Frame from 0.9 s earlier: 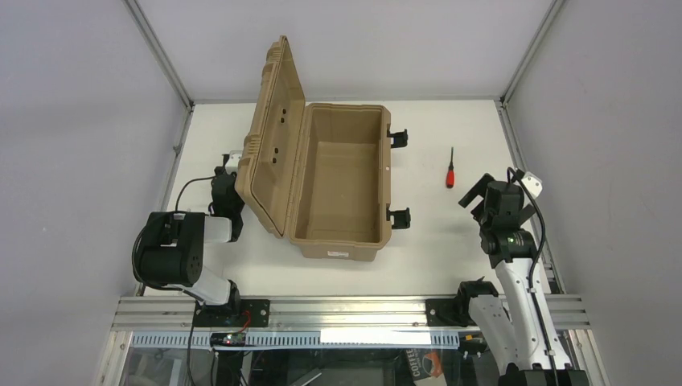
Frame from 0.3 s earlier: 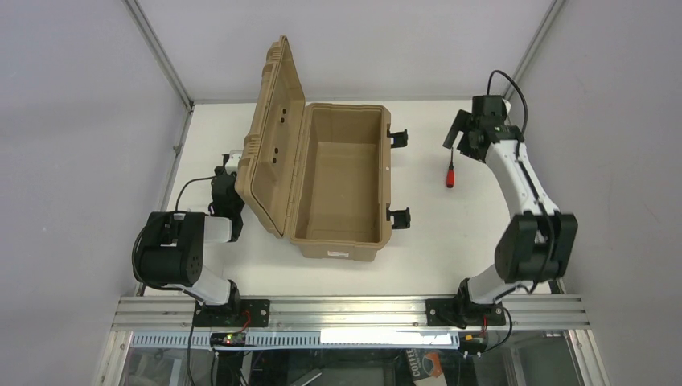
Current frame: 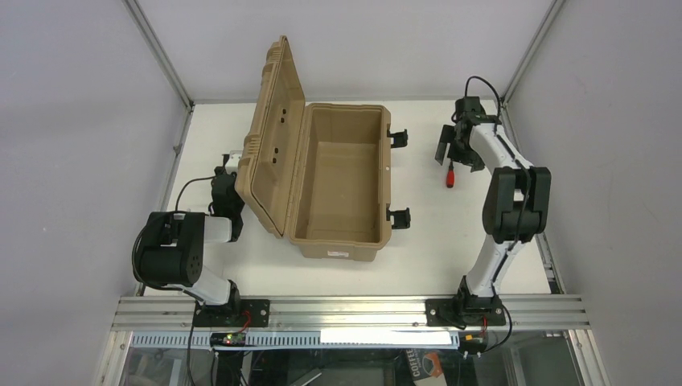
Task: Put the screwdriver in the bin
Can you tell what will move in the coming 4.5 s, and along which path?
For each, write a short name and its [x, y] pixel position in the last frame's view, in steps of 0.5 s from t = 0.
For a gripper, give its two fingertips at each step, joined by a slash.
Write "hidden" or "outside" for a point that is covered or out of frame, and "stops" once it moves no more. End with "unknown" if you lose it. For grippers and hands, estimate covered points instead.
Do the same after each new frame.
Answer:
red-handled screwdriver: [451, 171] [451, 170] [459, 154] [417, 130] [358, 142] [347, 178] [342, 184] stops
right gripper: [438, 163]/[461, 167] [444, 172]/[454, 174] [453, 159]/[460, 161] [409, 136]/[419, 139] [352, 149]/[362, 150] [340, 183]/[350, 184] [329, 188]/[353, 189] [341, 162]/[371, 164] [414, 157]/[442, 161] [448, 157]/[475, 162]

